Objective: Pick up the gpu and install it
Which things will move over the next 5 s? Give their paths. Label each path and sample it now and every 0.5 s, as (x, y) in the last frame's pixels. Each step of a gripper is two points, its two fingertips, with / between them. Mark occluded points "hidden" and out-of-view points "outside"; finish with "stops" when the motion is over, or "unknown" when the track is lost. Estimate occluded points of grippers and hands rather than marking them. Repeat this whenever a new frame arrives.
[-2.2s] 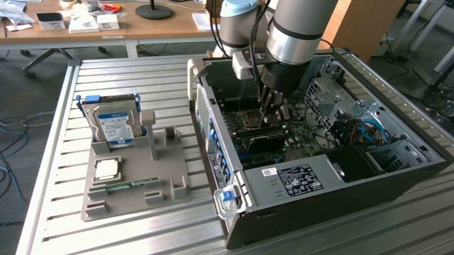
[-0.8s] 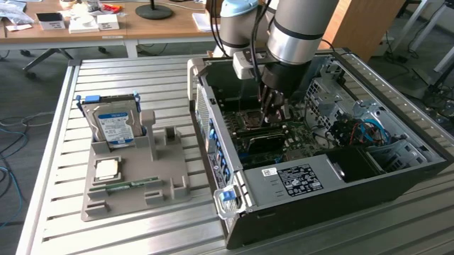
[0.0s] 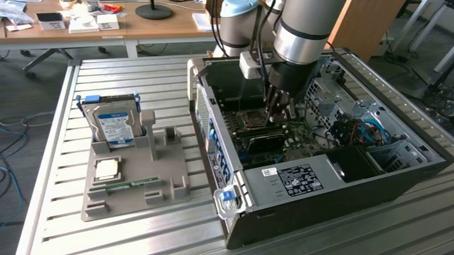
gripper: (270, 121)/(270, 122) (270, 121)/(270, 122) (270, 122)/(270, 122) (270, 123)/(270, 123) (270, 124)/(270, 124) (269, 125)/(269, 125) (267, 127)/(267, 127) stops

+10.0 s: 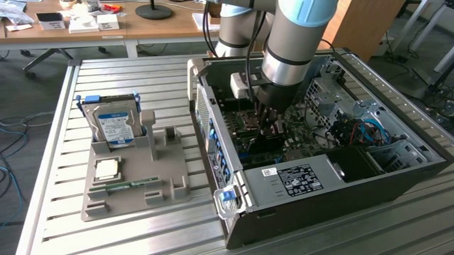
gripper: (262, 133)/(262, 134) (261, 134)/(261, 134) (261, 134)/(261, 134) (261, 134)/(261, 134) (262, 132)/(262, 132) (263, 129)/(263, 130) (263, 126)/(263, 127) (264, 124)/(264, 124) (265, 122)/(265, 122) (265, 120)/(265, 120) (266, 118)/(266, 118)

